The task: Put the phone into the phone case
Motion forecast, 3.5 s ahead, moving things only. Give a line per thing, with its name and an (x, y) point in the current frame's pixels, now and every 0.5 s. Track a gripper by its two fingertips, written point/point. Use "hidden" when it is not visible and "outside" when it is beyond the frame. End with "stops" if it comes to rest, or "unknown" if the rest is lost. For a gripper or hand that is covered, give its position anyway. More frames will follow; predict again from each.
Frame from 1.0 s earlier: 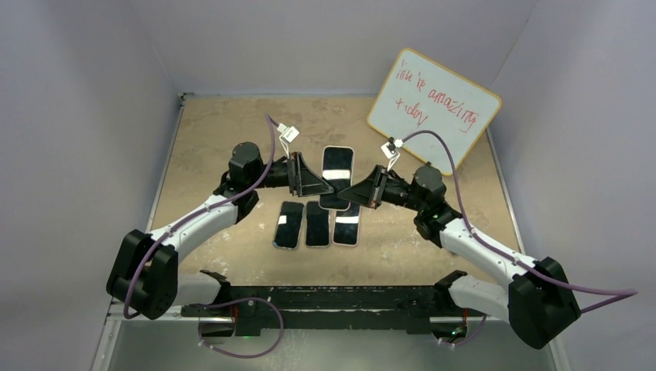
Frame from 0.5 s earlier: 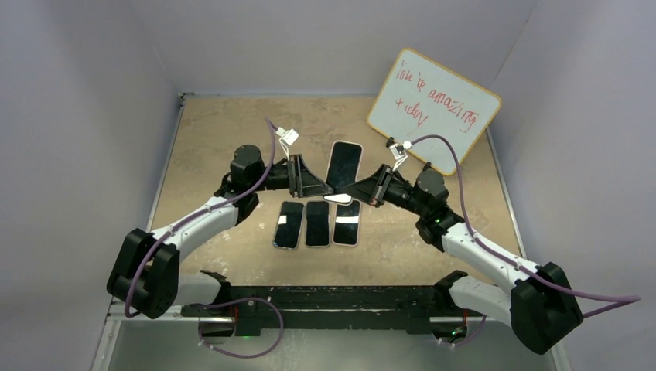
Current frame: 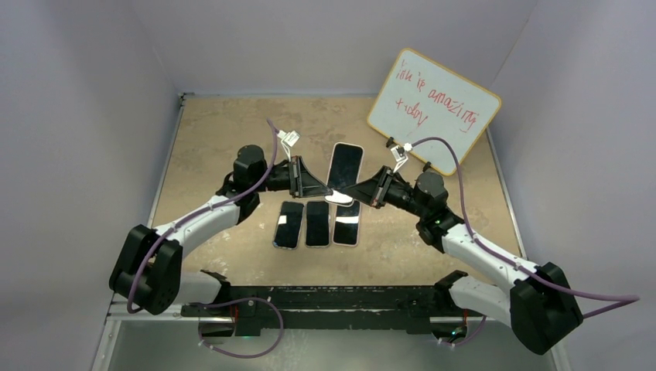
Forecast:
black phone in white case: (343, 174) (344, 178) (354, 201) (370, 218) (373, 223) (378, 224) stops
robot's left gripper: (331, 191)/(332, 191) (326, 193)/(331, 193) (298, 179)/(319, 185) (276, 175)/(302, 185) (269, 174)/(297, 183) (267, 173)/(296, 182) (268, 173)/(296, 182) (274, 169)/(301, 179)
robot's right gripper: (344, 189)/(344, 189) (345, 193)/(345, 193) (357, 213)/(358, 213) (375, 231)/(376, 231) (375, 235)/(376, 235) (377, 229)/(390, 232) (372, 212)/(398, 218) (384, 176)/(411, 183)

